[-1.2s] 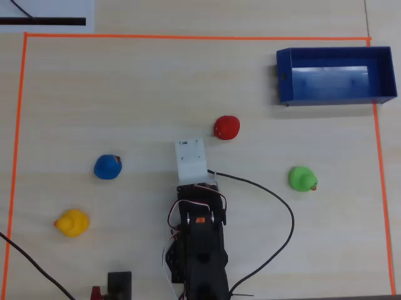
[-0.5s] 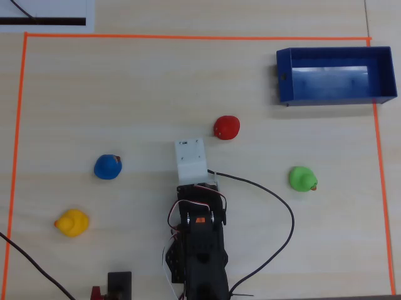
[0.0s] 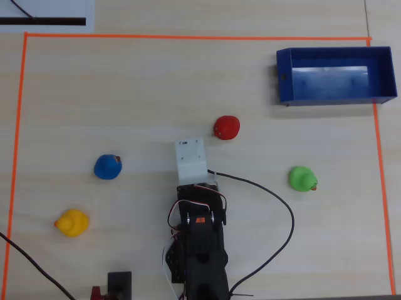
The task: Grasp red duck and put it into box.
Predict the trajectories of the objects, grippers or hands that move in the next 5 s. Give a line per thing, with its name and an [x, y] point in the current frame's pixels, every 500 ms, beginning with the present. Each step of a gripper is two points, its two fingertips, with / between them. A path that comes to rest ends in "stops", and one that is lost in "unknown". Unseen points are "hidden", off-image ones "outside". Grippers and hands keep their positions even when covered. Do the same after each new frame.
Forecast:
red rubber duck: [227, 127] [227, 127] [227, 127] [227, 127] [227, 127] [227, 127] [227, 127] [227, 127] [235, 126] hidden hidden
gripper: [197, 186]/[197, 186] [197, 186]/[197, 186] [197, 186]/[197, 186] [197, 185]/[197, 185] [211, 125]/[211, 125] [246, 94]/[221, 82] [247, 125]/[222, 113] [241, 131]/[216, 121] [242, 130]/[230, 125] [247, 129]/[242, 127] [263, 108]/[259, 106]

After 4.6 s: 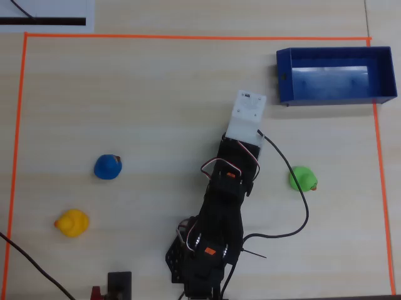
red rubber duck: hidden hidden [339, 58] [340, 67] [340, 70] hidden [327, 76] stops
gripper: [247, 129]/[243, 127] [269, 97]/[265, 94] [335, 58]/[332, 55] [345, 72]/[343, 69] [346, 70]/[341, 64] [351, 71]/[344, 59] [265, 77]/[264, 76] [189, 166]/[189, 166] [194, 185]/[194, 185] stops

